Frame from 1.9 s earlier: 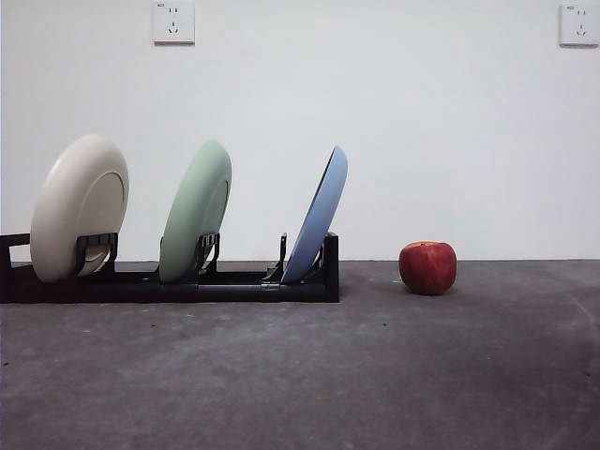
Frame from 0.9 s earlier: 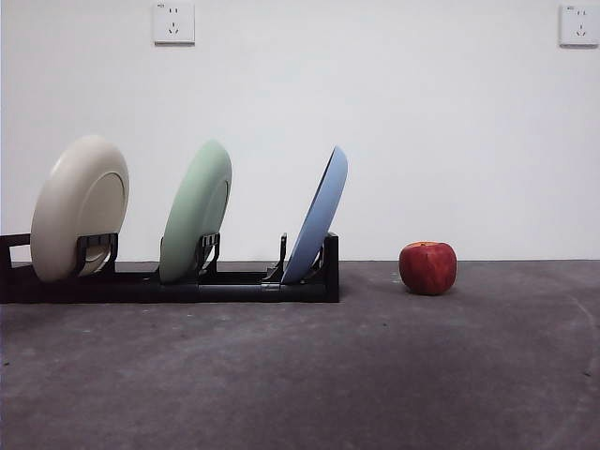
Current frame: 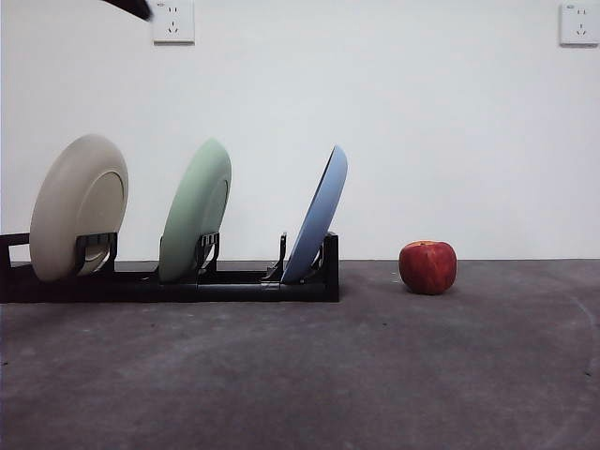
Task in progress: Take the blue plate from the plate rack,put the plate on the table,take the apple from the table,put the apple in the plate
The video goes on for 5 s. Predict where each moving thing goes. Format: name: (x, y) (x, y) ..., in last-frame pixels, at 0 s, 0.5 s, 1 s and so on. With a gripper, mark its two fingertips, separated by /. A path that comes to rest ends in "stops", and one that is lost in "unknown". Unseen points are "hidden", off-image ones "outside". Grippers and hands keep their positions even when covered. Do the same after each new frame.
blue plate: (315, 215) (315, 215) (315, 215) (315, 215) (316, 213) (318, 106) (294, 45) (270, 107) (229, 315) (246, 337) (246, 354)
black robot gripper: (148, 20)/(152, 16) (294, 100)/(298, 96) (313, 140)/(345, 120) (327, 166)/(349, 154) (339, 165)/(350, 164) (334, 44)/(343, 45) outside (316, 62)/(321, 68) (263, 319)/(265, 329) (287, 335)/(302, 352) (302, 300)/(359, 333)

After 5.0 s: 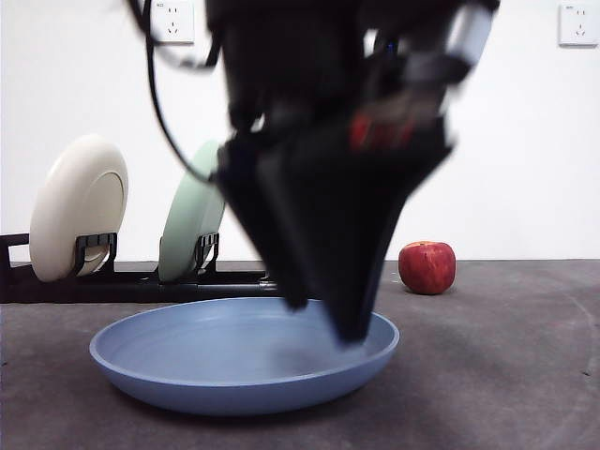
red apple: (427, 268) (427, 268) (428, 268) (430, 269) (419, 245) (298, 100) (186, 209) (224, 296) (247, 309) (250, 311) (242, 312)
black robot gripper: (296, 307)/(352, 341) (429, 114)/(500, 152) (389, 208)/(458, 222) (398, 242)/(459, 252) (390, 237)/(449, 247) (263, 72)/(340, 113) (136, 183)/(244, 213) (178, 291)/(275, 284) (194, 302)/(300, 291) (195, 298)/(309, 291) outside

